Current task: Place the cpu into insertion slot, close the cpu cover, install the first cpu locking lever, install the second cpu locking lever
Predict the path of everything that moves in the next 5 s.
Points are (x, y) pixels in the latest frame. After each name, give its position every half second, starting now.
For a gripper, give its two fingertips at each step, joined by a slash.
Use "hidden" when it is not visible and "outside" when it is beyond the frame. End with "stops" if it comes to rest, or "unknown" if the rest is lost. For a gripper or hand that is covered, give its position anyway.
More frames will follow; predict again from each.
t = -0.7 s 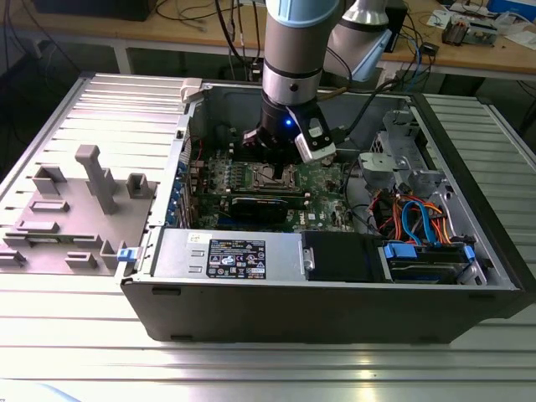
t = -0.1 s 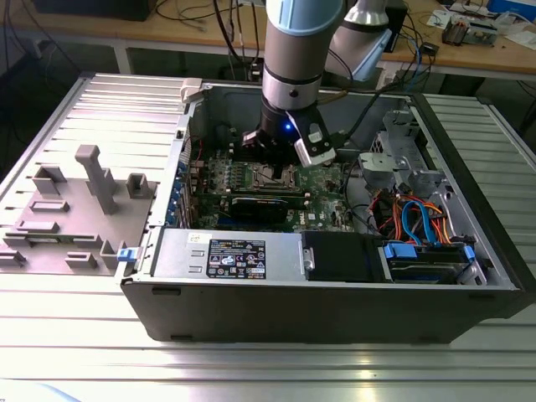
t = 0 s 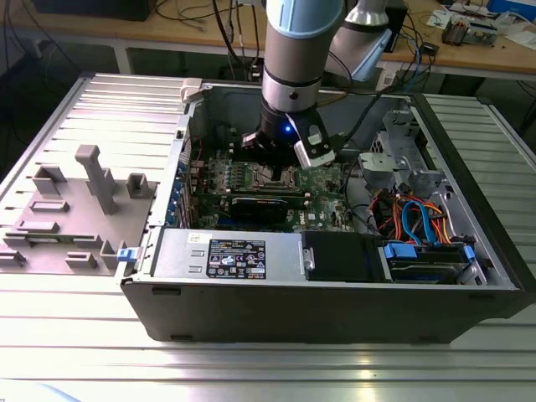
gripper: (276, 177)/(276, 177) (265, 179)/(265, 179) (265, 181)/(264, 181) (263, 182)/(263, 182) (259, 185)/(259, 185) (258, 185)/(258, 185) (257, 185)/(257, 185) (257, 186)/(257, 186) (257, 187)/(257, 187) stops

